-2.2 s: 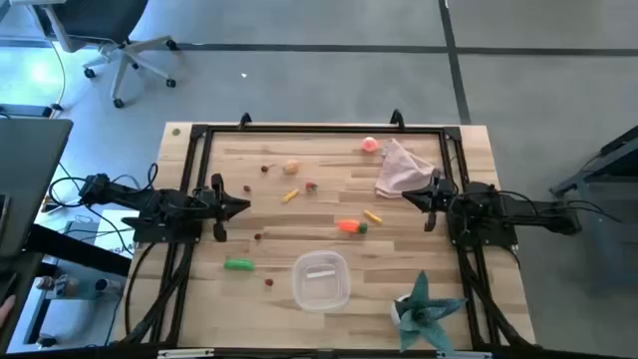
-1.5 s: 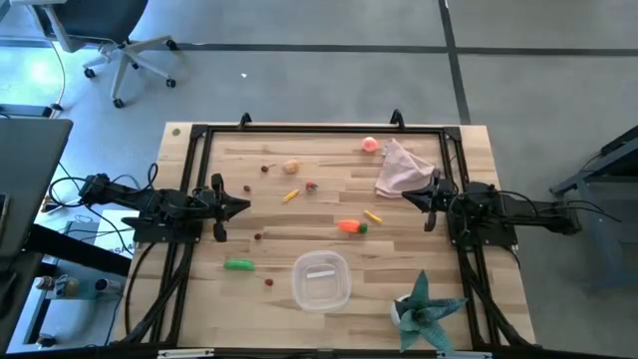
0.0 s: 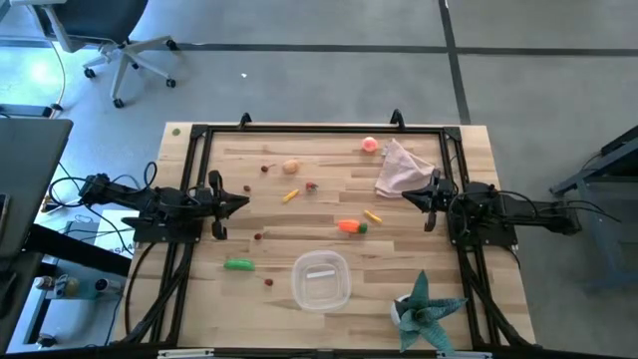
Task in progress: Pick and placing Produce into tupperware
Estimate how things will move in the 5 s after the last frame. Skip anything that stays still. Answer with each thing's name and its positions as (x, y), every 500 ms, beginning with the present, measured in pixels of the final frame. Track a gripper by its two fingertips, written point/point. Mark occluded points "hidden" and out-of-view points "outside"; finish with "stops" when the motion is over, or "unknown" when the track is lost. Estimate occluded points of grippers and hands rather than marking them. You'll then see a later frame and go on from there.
clear plastic tupperware: (321, 281) (321, 281) (321, 281) (321, 281) (321, 281) (321, 281) (321, 281) (323, 275) (325, 267) (324, 256) (324, 255)
robot's left gripper: (249, 199)/(249, 200) (249, 199)/(249, 200) (249, 198)/(249, 200) (245, 204)/(245, 205) (243, 217)/(243, 218) stops
robot's right gripper: (401, 195)/(401, 195) (401, 194)/(401, 194) (405, 187)/(405, 187) (435, 188)/(435, 187) (382, 212)/(382, 212) (349, 249)/(349, 249) (332, 265)/(332, 265) (325, 261)/(325, 261) (321, 241)/(321, 241) (320, 234)/(320, 233) (319, 231)/(319, 231)

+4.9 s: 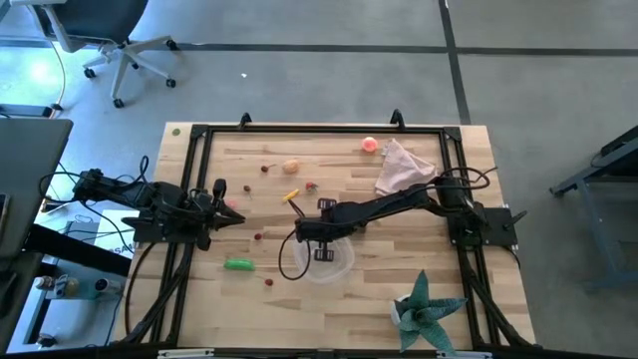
robot's right gripper: (318, 233)/(318, 232) (335, 212)/(335, 212) (369, 194)/(369, 192) (371, 221)/(371, 219) (364, 224)/(366, 217) (357, 230)/(360, 217) (355, 231)/(358, 218) (353, 235)/(356, 222) stops

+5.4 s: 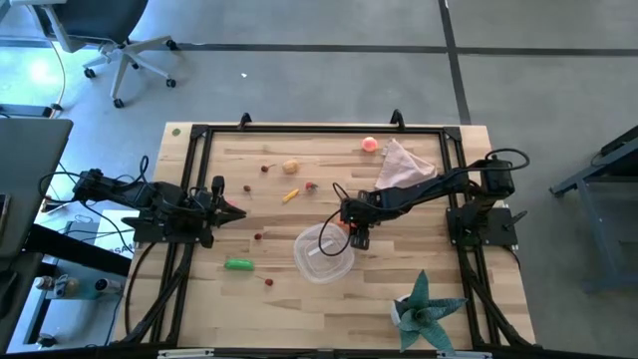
orange toy carrot: (352, 226) (355, 220) (348, 220) (327, 235) (323, 243) (325, 244) (324, 244) (324, 244) (323, 242) (324, 238) (324, 235)
robot's right gripper: (352, 232)/(353, 222) (353, 228)/(355, 218) (343, 231)/(344, 220) (324, 243)/(324, 231) (324, 253)/(324, 242) (325, 254)/(324, 243) (324, 254)/(324, 241) (324, 254)/(324, 240) (324, 253)/(324, 238) (327, 237)/(328, 222) (352, 218)/(359, 205)

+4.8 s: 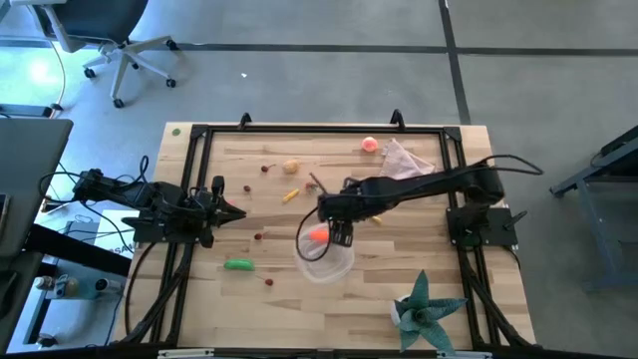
robot's right gripper: (336, 224)/(340, 209) (370, 219)/(379, 209) (370, 218)/(378, 210) (369, 221)/(376, 212) (369, 223)/(376, 214) (370, 222)/(376, 214) (371, 221)/(375, 215) (373, 219)/(375, 216) (373, 218)/(375, 216) (363, 213)/(365, 210) (331, 231)/(331, 228)

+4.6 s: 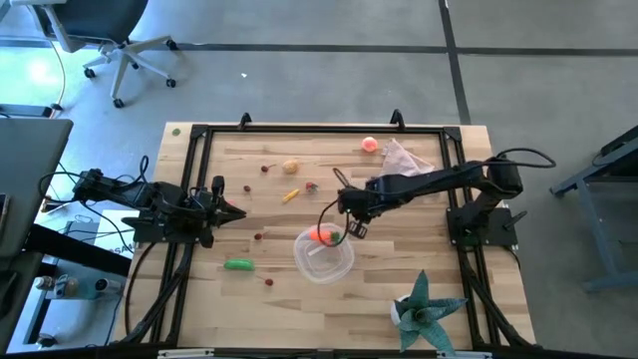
green plant in white pot: (423, 312) (423, 312) (423, 312) (423, 312) (423, 312) (423, 312) (423, 312) (423, 312) (424, 310) (426, 306) (431, 301)
robot's right gripper: (358, 214)/(359, 211) (327, 236)/(327, 233) (327, 252)/(327, 249) (327, 255)/(327, 252) (327, 256)/(327, 253) (326, 256)/(326, 250) (320, 245)/(321, 238) (327, 158)/(333, 152) (350, 139)/(356, 138) (362, 138)/(368, 137) (375, 138)/(382, 137)

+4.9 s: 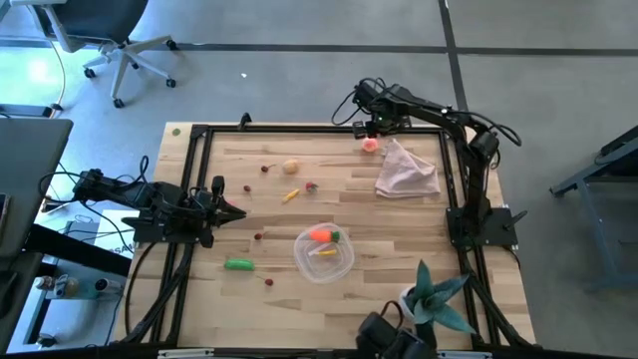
robot's right gripper: (374, 138)/(381, 137) (368, 142)/(374, 141) (360, 143)/(367, 143) (364, 144)/(373, 142) (364, 149)/(376, 146) (361, 148)/(377, 145) (360, 149)/(379, 144) (359, 148)/(378, 145) stops

